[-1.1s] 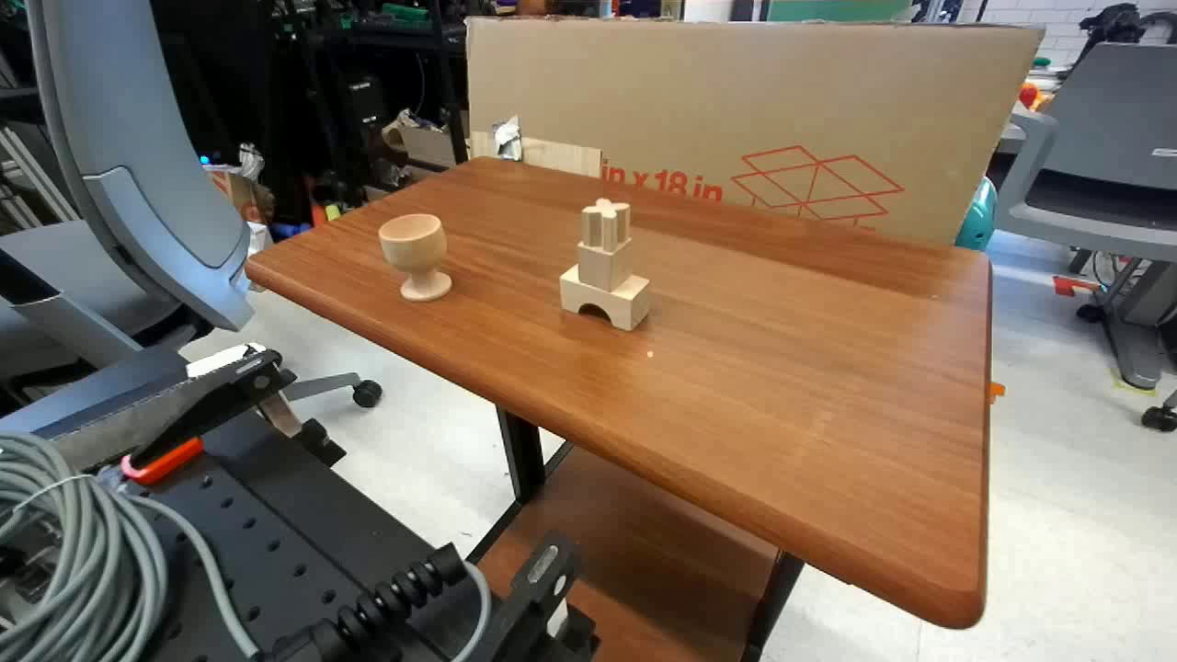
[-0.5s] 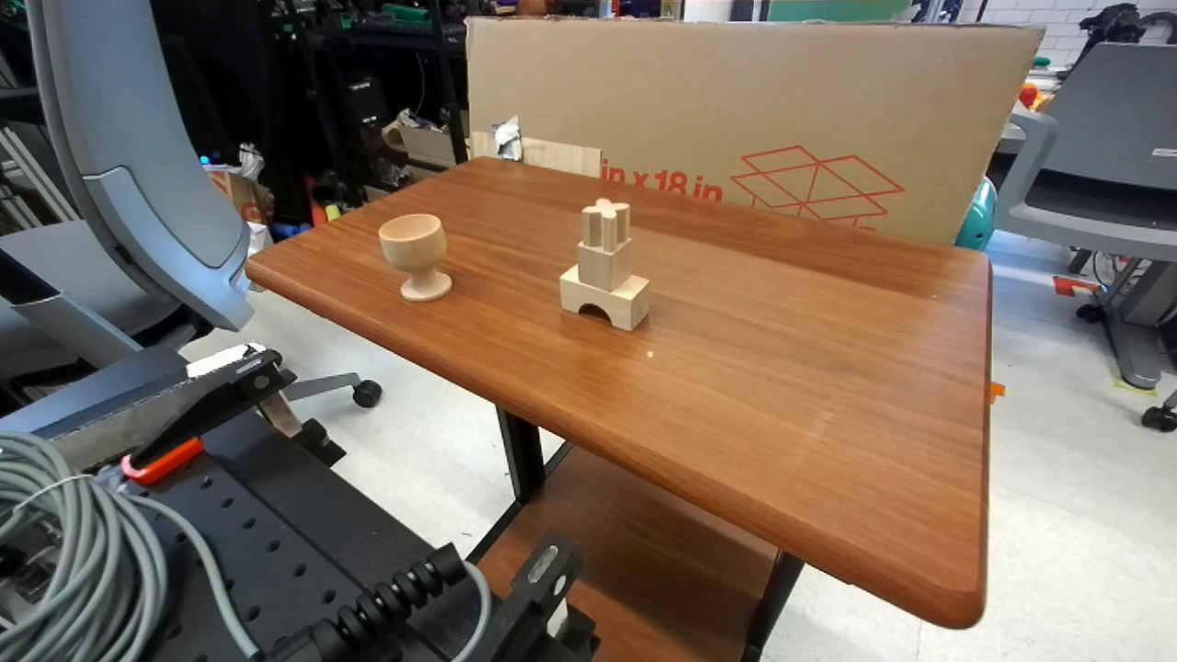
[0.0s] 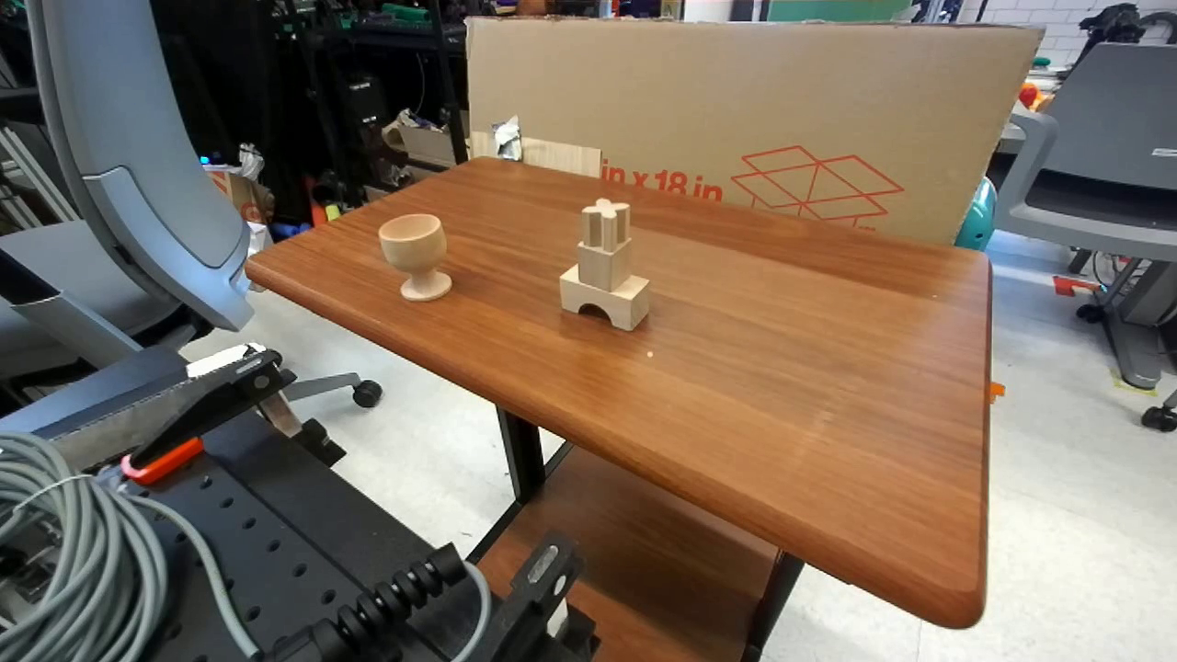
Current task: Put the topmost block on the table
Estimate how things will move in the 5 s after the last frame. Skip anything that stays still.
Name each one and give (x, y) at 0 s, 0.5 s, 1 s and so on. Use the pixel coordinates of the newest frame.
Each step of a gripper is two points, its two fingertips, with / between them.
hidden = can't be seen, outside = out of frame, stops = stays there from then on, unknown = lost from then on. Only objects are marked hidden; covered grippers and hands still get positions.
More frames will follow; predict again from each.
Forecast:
cross-shaped wooden block: (605, 226) (605, 226) (605, 226) (605, 226) (605, 226) (605, 226) (605, 225) (606, 218) (721, 166) (863, 175) (949, 353)
gripper: outside outside (634, 147)/(474, 133) (651, 207)/(515, 186) (654, 230)/(537, 207) (661, 234)/(551, 212) (632, 245)/(581, 233) (624, 235)/(591, 229) (699, 162)/(661, 158) (950, 169)/(888, 164) (979, 378)/(919, 359)

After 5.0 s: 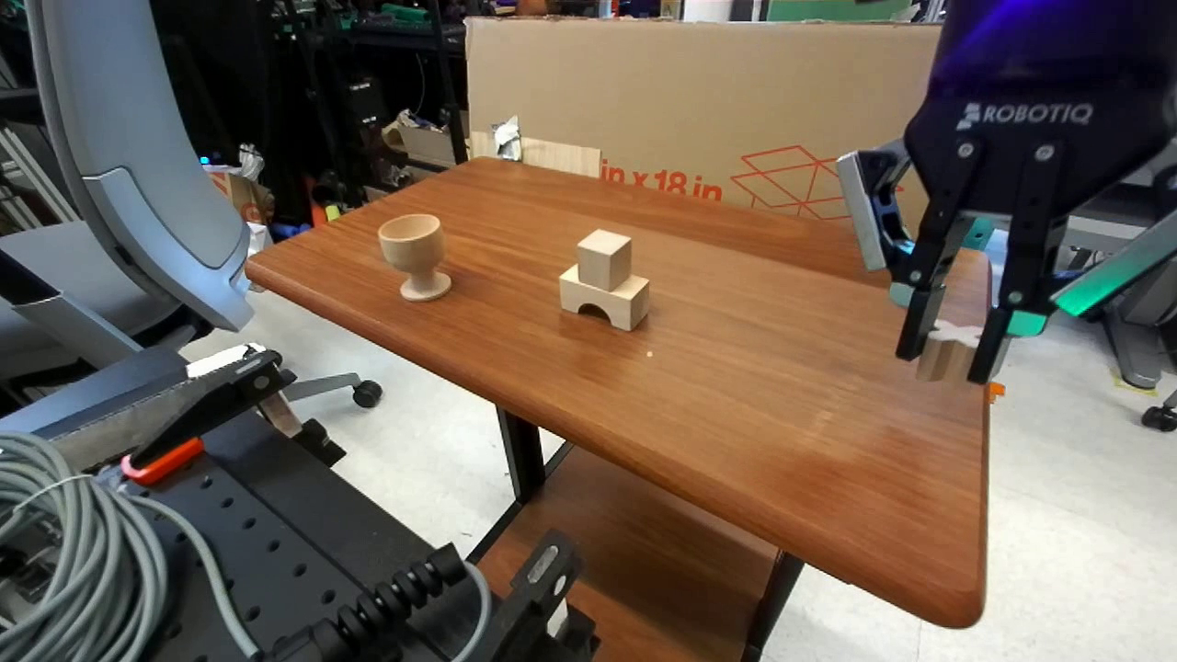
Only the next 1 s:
cross-shaped wooden block: (949, 353) (887, 388) (883, 390)
gripper: (979, 378)/(919, 359) (909, 410)/(857, 391) (930, 414)/(842, 383)

